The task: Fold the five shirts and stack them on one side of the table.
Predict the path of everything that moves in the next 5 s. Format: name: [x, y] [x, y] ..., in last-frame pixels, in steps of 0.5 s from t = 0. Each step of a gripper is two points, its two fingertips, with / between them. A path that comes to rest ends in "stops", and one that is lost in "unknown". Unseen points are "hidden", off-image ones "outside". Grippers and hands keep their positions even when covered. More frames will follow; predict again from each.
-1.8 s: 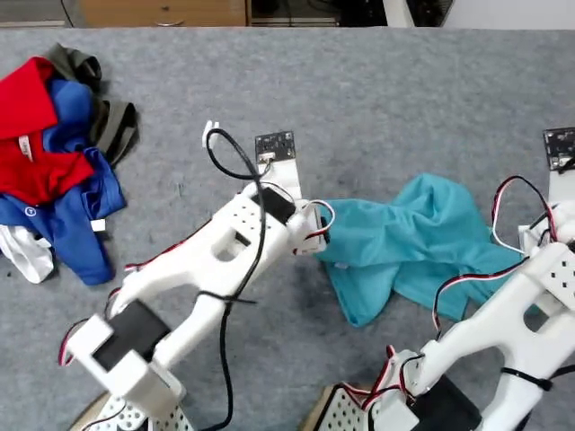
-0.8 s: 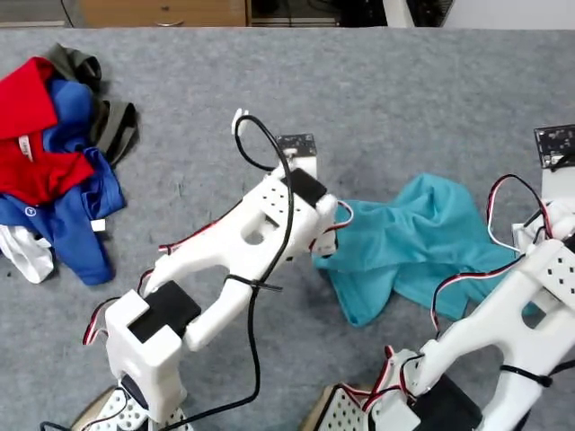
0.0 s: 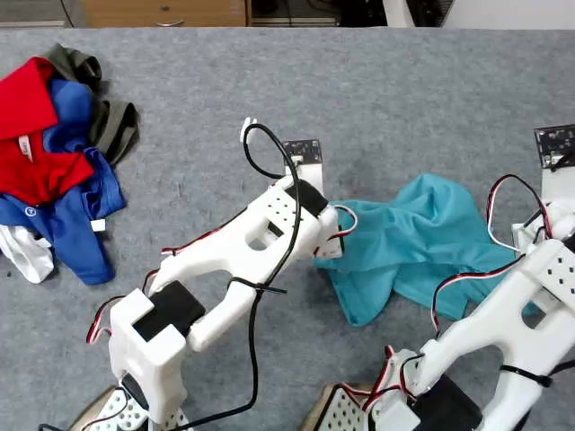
teal t-shirt: [419, 251] [418, 252] [418, 227] [418, 201] [418, 175] [360, 235] [314, 273] [311, 226] [309, 194] [306, 186] [307, 202]
left gripper: [318, 259]/[311, 259] [321, 277]/[314, 276] [299, 198]/[291, 198] [278, 119]/[269, 121] [257, 40]/[247, 44] [132, 134]/[121, 138] [46, 195]/[34, 198] [114, 123]/[105, 127] [161, 75]/[153, 79] [176, 64]/[168, 68] [187, 107]/[179, 110]
right gripper: [523, 271]/[531, 273] [523, 271]/[531, 273] outside outside outside outside outside outside [443, 63]/[451, 57] [420, 58]/[427, 52] [408, 115]/[415, 110]

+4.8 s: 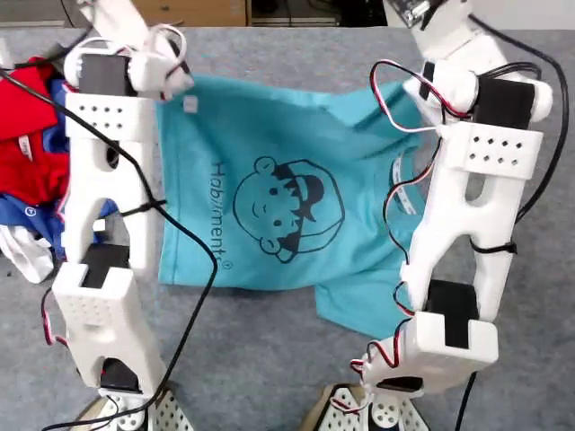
teal t-shirt: [305, 193] [308, 215] [310, 233] [309, 239] [307, 241] [307, 242] [307, 242] stops
left gripper: [183, 82]/[175, 85] [193, 145]/[185, 147] [197, 203]/[190, 204] [191, 242]/[184, 242] [185, 255]/[177, 255] [185, 263]/[176, 263] [193, 273]/[176, 272] [194, 249]/[168, 251] [190, 203]/[169, 212] [188, 198]/[175, 203] [173, 184]/[165, 188]
right gripper: [411, 89]/[418, 84] [405, 155]/[412, 149] [399, 230]/[406, 224] [396, 297]/[402, 291] [393, 325]/[400, 319] [388, 336]/[395, 329] [385, 336]/[398, 323] [391, 319]/[410, 302] [407, 265]/[426, 248] [410, 221]/[428, 208] [427, 207]/[435, 202]

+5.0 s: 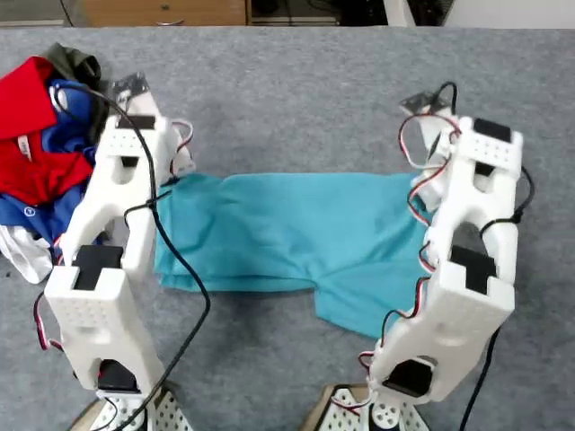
left gripper: [173, 184]/[165, 188] [190, 213]/[182, 215] [202, 243]/[194, 243] [196, 262]/[187, 261] [187, 210]/[179, 211] [184, 196]/[176, 198] [186, 211]/[178, 212] [189, 231]/[181, 232] [192, 252]/[184, 252] [192, 203]/[184, 205] [189, 180]/[181, 181]
right gripper: [427, 207]/[435, 202] [420, 200]/[428, 195] [415, 193]/[423, 188] [416, 184]/[424, 179] [419, 186]/[427, 181] [426, 203]/[434, 199] [428, 198]/[436, 193] [428, 185]/[436, 181] [428, 173]/[437, 169] [439, 177]/[447, 174] [429, 212]/[437, 208]

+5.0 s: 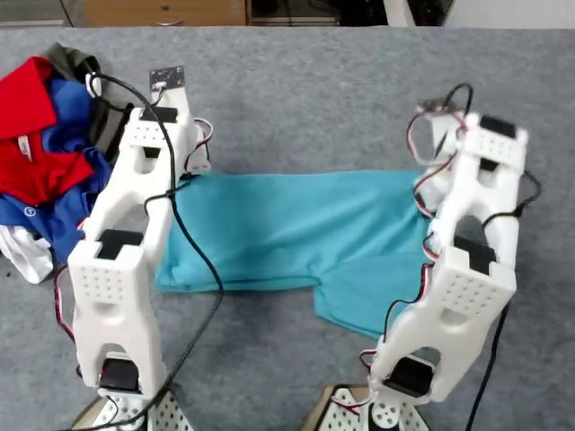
teal t-shirt: [304, 242] [304, 242] [304, 242] [304, 242] [304, 242] [304, 242] [304, 242] [304, 242] [303, 240] [297, 227] [296, 225]
left gripper: [189, 180]/[181, 181] [180, 178]/[172, 180] [174, 168]/[165, 170] [170, 164]/[162, 166] [164, 195]/[156, 197] [161, 231]/[153, 233] [158, 266]/[150, 268] [158, 266]/[150, 268] [158, 266]/[150, 268] [164, 268]/[156, 270] [164, 268]/[156, 270]
right gripper: [429, 212]/[437, 208] [430, 220]/[438, 216] [428, 221]/[436, 217] [411, 252]/[419, 245] [386, 313]/[396, 302] [376, 328]/[388, 312] [366, 342]/[381, 321] [368, 331]/[375, 323] [369, 316]/[375, 309] [375, 249]/[379, 241] [344, 224]/[350, 211]

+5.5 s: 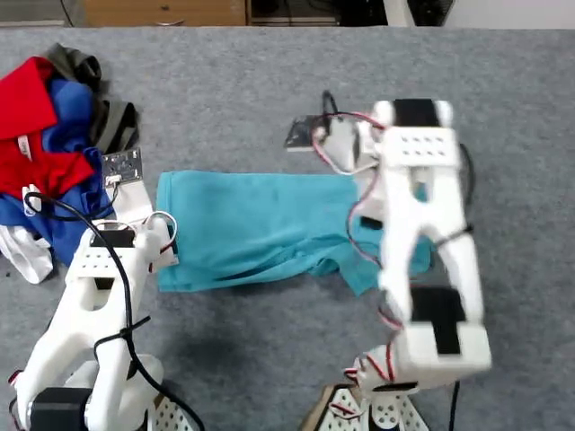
right gripper: [374, 226]/[382, 198] [366, 260]/[375, 231] [357, 294]/[368, 265] [362, 290]/[371, 262] [365, 290]/[374, 263] [354, 304]/[365, 279] [355, 301]/[365, 281] [366, 289]/[375, 275] [378, 277]/[385, 270] [388, 210]/[395, 203] [380, 191]/[388, 179]

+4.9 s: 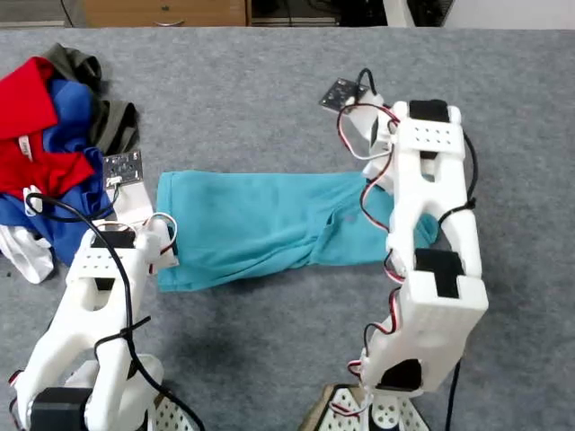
teal t-shirt: [296, 224] [296, 224] [296, 224] [296, 224] [296, 224] [296, 224] [293, 224] [288, 225] [294, 224] [317, 220] [346, 210]
left gripper: [164, 268]/[156, 271] [164, 268]/[156, 271] [164, 268]/[156, 271] [164, 268]/[156, 271] [180, 233]/[152, 245] [177, 234]/[141, 245] [170, 241]/[142, 247] [166, 241]/[150, 244] [192, 233]/[183, 234] [266, 214]/[257, 214] [353, 194]/[345, 193]
right gripper: [379, 187]/[386, 179] [363, 213]/[375, 194] [333, 228]/[343, 214] [330, 202]/[338, 193] [390, 186]/[398, 178] [426, 249]/[434, 243] [434, 287]/[442, 282] [436, 294]/[444, 290] [449, 299]/[457, 298] [465, 304]/[473, 305] [465, 304]/[473, 305]

